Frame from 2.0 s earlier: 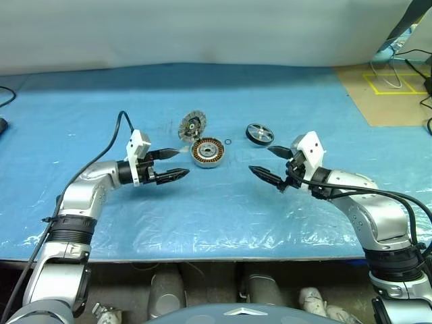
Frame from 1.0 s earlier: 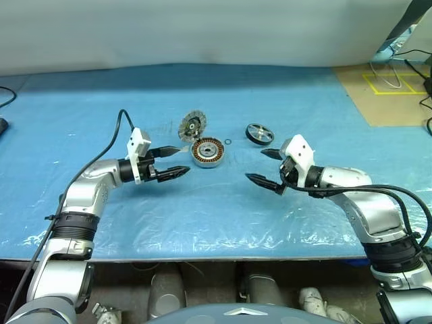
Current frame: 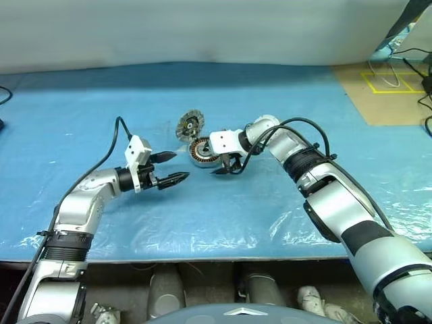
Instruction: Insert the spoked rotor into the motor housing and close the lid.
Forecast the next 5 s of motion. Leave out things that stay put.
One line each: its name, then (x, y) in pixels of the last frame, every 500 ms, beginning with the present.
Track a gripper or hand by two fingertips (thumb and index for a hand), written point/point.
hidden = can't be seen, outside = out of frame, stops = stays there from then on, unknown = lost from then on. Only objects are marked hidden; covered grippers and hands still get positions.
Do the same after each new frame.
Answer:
motor housing with copper coils: (205, 152) (203, 151) (200, 152) (200, 168) (196, 169) (197, 171) (195, 166) stops
round grey motor lid: (190, 126) (188, 126) (185, 126) (188, 138) (184, 139) (186, 140) (198, 133) (200, 132) stops
left gripper: (177, 154)/(190, 173) (176, 152)/(190, 170) (176, 152)/(190, 170) (175, 156)/(189, 173) (175, 157)/(188, 175) (175, 156)/(189, 173) (177, 153)/(190, 171) (184, 151)/(196, 169) (178, 151)/(190, 169) (192, 144)/(203, 165) (186, 155)/(196, 177)
right gripper: (208, 143)/(210, 173) (207, 142)/(211, 173) (202, 142)/(207, 167) (202, 157)/(205, 182) (191, 157)/(189, 182) (193, 158)/(188, 182) (190, 154)/(186, 180) (191, 153)/(187, 179) (251, 159)/(244, 180) (236, 146)/(221, 157) (228, 138)/(216, 145)

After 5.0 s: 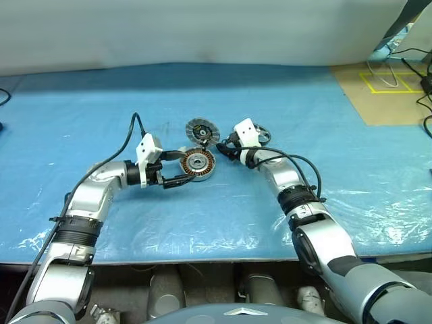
small dark ring washer: (224, 142) (225, 142) (227, 145) (226, 150) (193, 161) stops
right gripper: (228, 138)/(216, 145) (227, 140)/(218, 145) (228, 143)/(224, 146) (226, 148)/(225, 152) (193, 159)/(192, 163) (195, 158)/(194, 162) (196, 157)/(195, 161) (196, 157)/(194, 161) (195, 158)/(194, 162) (195, 158)/(194, 162) (197, 152)/(193, 158)

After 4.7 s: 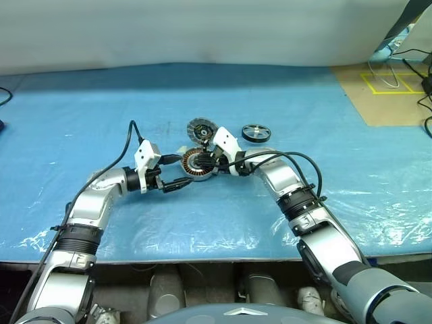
left gripper: (182, 157)/(194, 179) (183, 158)/(194, 179) (183, 158)/(194, 180) (183, 158)/(194, 180) (183, 159)/(194, 180) (184, 159)/(195, 180) (185, 158)/(196, 180) (186, 157)/(197, 180) (187, 156)/(197, 178) (187, 152)/(199, 174) (194, 143)/(205, 166)
right gripper: (195, 158)/(194, 162) (198, 148)/(193, 155) (198, 148)/(194, 154) (196, 157)/(195, 161) (196, 159)/(195, 163) (197, 158)/(196, 162) (196, 158)/(196, 162) (196, 159)/(195, 162) (197, 159)/(197, 162) (198, 152)/(196, 156) (233, 135)/(229, 138)

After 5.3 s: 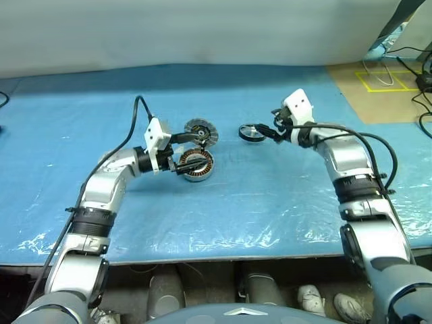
spoked rotor with black rim: (253, 133) (254, 132) (252, 134) (251, 133) (246, 139) (237, 154) (209, 151) (205, 156) (204, 156) (200, 159) (199, 162)
left gripper: (199, 136)/(210, 161) (215, 142)/(223, 166) (213, 142)/(223, 168) (214, 142)/(224, 167) (212, 142)/(222, 167) (187, 145)/(197, 168) (181, 145)/(188, 169) (181, 153)/(188, 178) stops
right gripper: (260, 124)/(254, 126) (254, 127)/(248, 132) (254, 134)/(246, 140) (253, 132)/(249, 136) (248, 137)/(244, 142) (241, 150)/(237, 157) (213, 147)/(209, 155) (209, 151)/(205, 159) (208, 150)/(204, 161) (209, 150)/(200, 166) (202, 146)/(198, 153)

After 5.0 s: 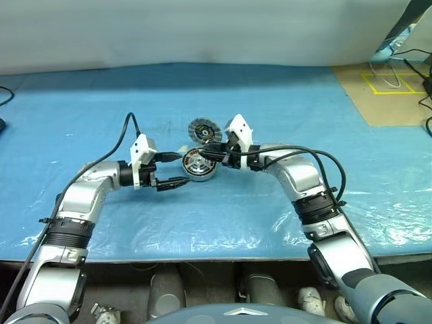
round grey motor lid: (205, 132) (205, 132) (207, 132) (208, 135) (208, 138) (209, 140) (209, 140) (210, 140) (210, 139) (209, 146) (207, 156)
left gripper: (183, 156)/(190, 179) (184, 149)/(194, 171) (180, 113)/(192, 132) (195, 118)/(204, 133) (211, 123)/(216, 135) (222, 132)/(223, 140) (221, 134)/(222, 142) (220, 137)/(221, 144) (228, 86)/(229, 93) (219, 132)/(221, 139) (214, 153)/(214, 161)
right gripper: (202, 146)/(198, 153) (193, 152)/(190, 156) (208, 151)/(205, 154) (224, 153)/(221, 156) (240, 155)/(238, 159) (250, 157)/(248, 160) (249, 156)/(247, 159) (248, 155)/(246, 159) (247, 155)/(244, 158) (250, 155)/(247, 159) (253, 154)/(250, 157)

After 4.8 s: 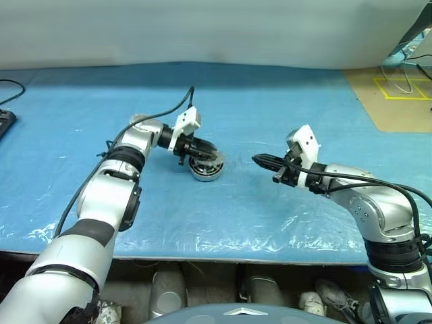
round grey motor lid: (207, 155) (206, 158) (205, 159) (206, 155) (210, 139) (212, 130) (213, 131) (214, 131) (215, 141) (213, 149) (210, 158)
left gripper: (216, 148)/(217, 157) (212, 160)/(211, 167) (195, 150)/(195, 158) (180, 141)/(183, 148) (181, 136)/(183, 143) (179, 129)/(182, 136) (188, 116)/(191, 122) (209, 107)/(213, 110) (225, 127)/(228, 131) (215, 122)/(218, 127) (205, 118)/(208, 122)
right gripper: (254, 155)/(252, 159) (251, 152)/(248, 155) (248, 152)/(245, 155) (246, 153)/(244, 157) (245, 153)/(243, 157) (243, 153)/(241, 156) (243, 153)/(240, 156) (246, 157)/(244, 159) (252, 160)/(249, 163) (248, 155)/(244, 160) (244, 150)/(238, 157)
human hand: outside outside outside (236, 141)/(218, 129) (227, 126)/(202, 125) (244, 119)/(223, 108) outside outside outside outside outside

